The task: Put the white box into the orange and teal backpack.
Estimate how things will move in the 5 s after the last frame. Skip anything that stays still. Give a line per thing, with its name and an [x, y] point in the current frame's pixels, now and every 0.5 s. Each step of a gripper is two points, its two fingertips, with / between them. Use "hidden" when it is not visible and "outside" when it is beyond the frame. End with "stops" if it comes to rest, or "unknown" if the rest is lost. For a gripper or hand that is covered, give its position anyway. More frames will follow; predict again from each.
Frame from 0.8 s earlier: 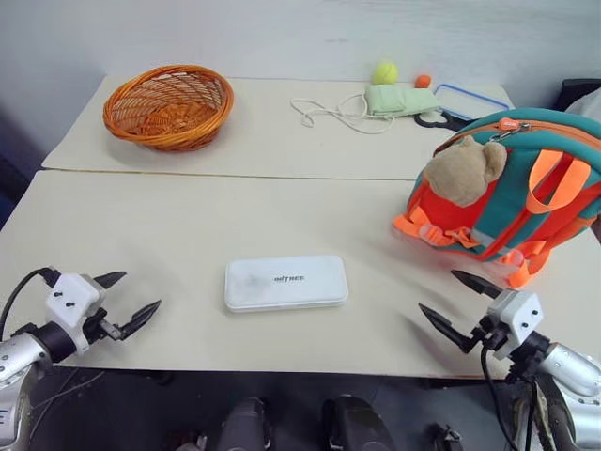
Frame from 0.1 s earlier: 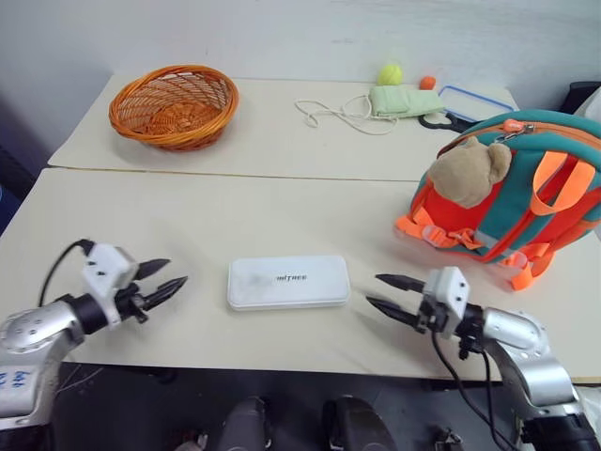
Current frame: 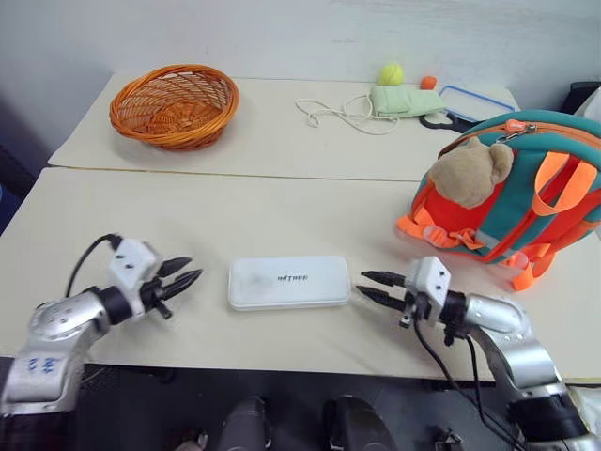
white box: [289, 282] [295, 286] [301, 290] [305, 290] [310, 294] [311, 295] [313, 295] [313, 291] [301, 282] [271, 263] [254, 249]
plush bear keychain: [468, 172] [464, 171] [460, 170] [465, 172] [464, 171] [467, 172] [470, 173] [472, 173] [471, 173] [465, 171] [451, 158]
left gripper: [193, 258]/[203, 270] [216, 272]/[221, 280] [239, 287]/[239, 290] [237, 280]/[238, 283] [248, 283]/[249, 287] [222, 284]/[225, 284] [243, 286]/[249, 281] [277, 290]/[286, 283] [276, 288]/[284, 282] [245, 280]/[252, 274] [229, 272]/[235, 265]
right gripper: [360, 272]/[355, 286] [363, 281]/[361, 289] [367, 290]/[366, 293] [373, 283]/[373, 286] [372, 298]/[372, 302] [388, 302]/[388, 305] [384, 302]/[384, 305] [372, 298]/[372, 301] [410, 278]/[398, 285] [508, 232]/[467, 247] [493, 202]/[448, 210]

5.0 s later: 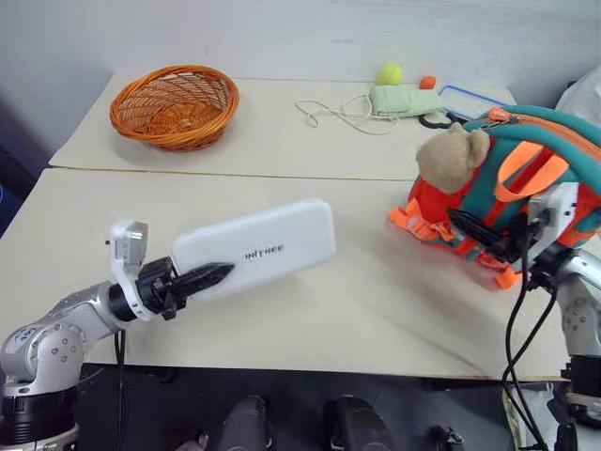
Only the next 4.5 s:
white box: [254, 249] [198, 190] [207, 177] [253, 182] hidden hidden hidden hidden hidden hidden
orange and teal backpack: [511, 187] [430, 195] [407, 210] [398, 217] [401, 215] [397, 215] [388, 216] stops
plush bear keychain: [451, 158] [341, 163] [333, 195] [331, 213] [330, 208] [323, 211] [328, 226] [303, 221] [278, 216] [268, 219]
left gripper: [229, 272]/[235, 265] [185, 217]/[188, 210] [188, 212]/[191, 205] [228, 210]/[233, 209] [336, 195]/[342, 201] [352, 178]/[350, 201] [280, 176]/[278, 225] [269, 185]/[270, 222] [258, 194]/[261, 220] [259, 210]/[266, 225]
right gripper: [493, 202]/[448, 210] [345, 209]/[325, 220] [365, 236]/[352, 248] [373, 252]/[363, 265] [372, 255]/[362, 269] [367, 251]/[357, 265] [362, 247]/[352, 260] [362, 249]/[352, 263] stops

